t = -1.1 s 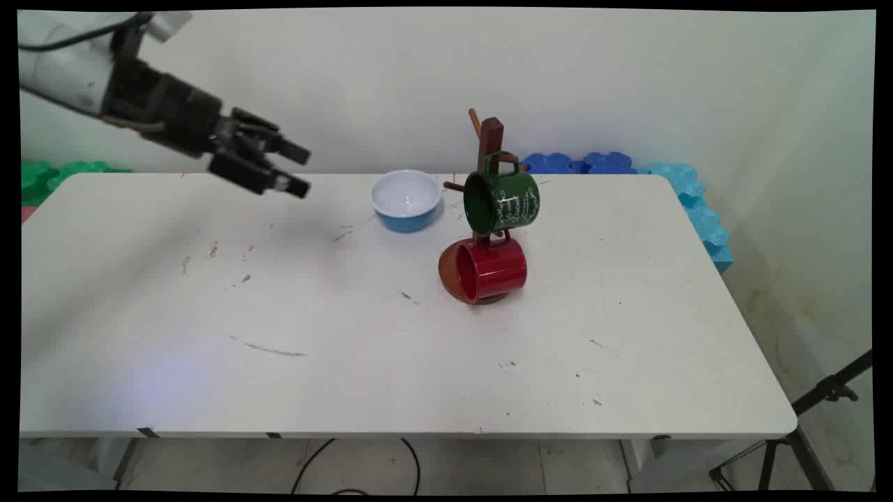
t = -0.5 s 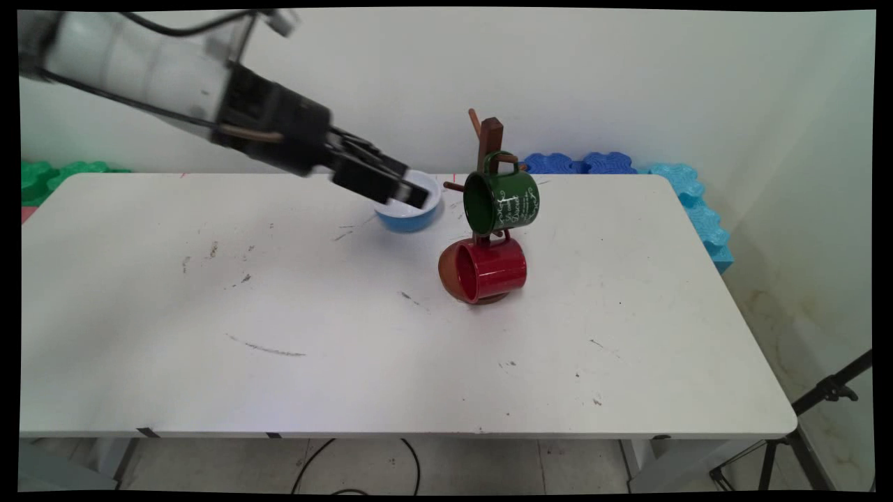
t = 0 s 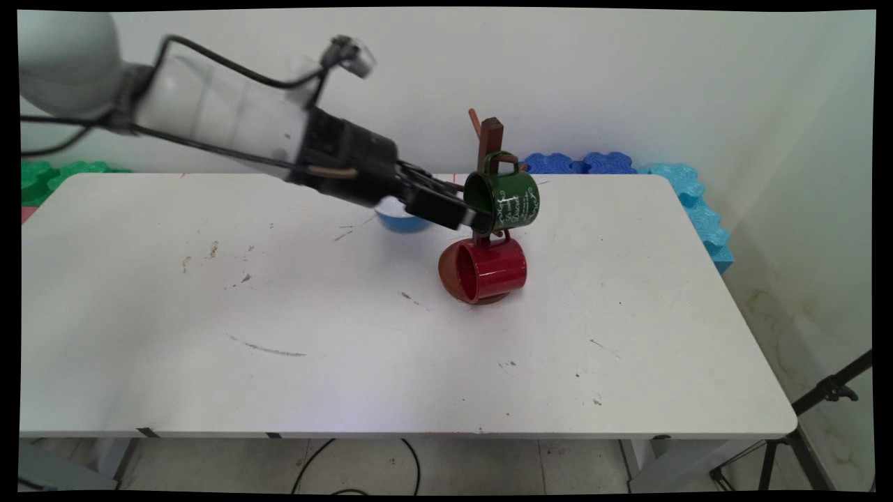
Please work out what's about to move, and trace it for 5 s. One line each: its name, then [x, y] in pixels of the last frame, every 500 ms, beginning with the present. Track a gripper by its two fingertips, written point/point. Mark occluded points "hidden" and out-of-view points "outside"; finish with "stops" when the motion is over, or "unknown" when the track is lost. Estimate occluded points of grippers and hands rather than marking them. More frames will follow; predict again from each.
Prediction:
green mug with white lettering: [502, 199] [502, 199] [504, 199] [517, 198] [521, 199] [522, 199] [511, 197] [477, 201] [409, 217] [350, 249] [315, 286]
robot gripper: [488, 224]/[474, 197] [525, 232]/[507, 204] [543, 233]/[525, 205] [539, 220]/[535, 213] [543, 221]/[538, 214] [543, 222]/[539, 215] [531, 222]/[527, 215] [491, 227]/[488, 220] [412, 247]/[413, 240] [348, 279]/[350, 272] [311, 314]/[314, 307]

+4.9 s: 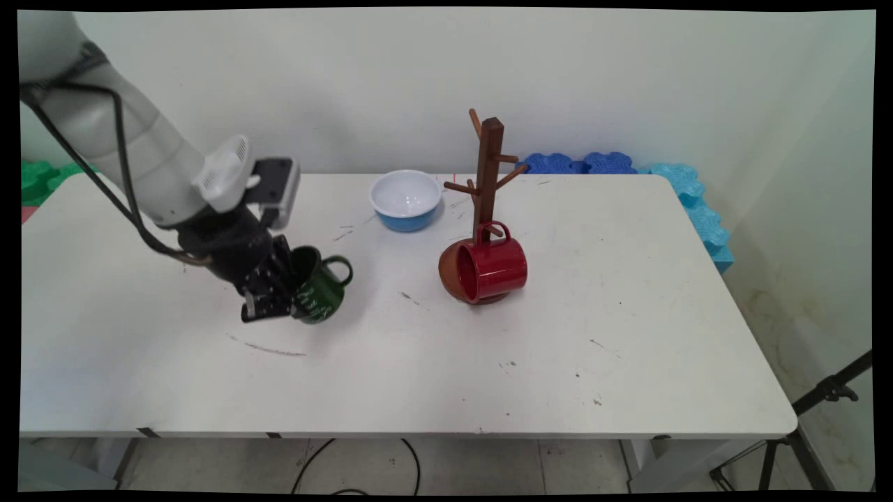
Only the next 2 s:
green mug with white lettering: [314, 284] [323, 298] [332, 306] [342, 313] [347, 315]
robot gripper: [310, 312]/[313, 305] [319, 325]/[322, 318] [332, 334]/[335, 327] [341, 341]/[344, 333] [344, 348]/[347, 330]

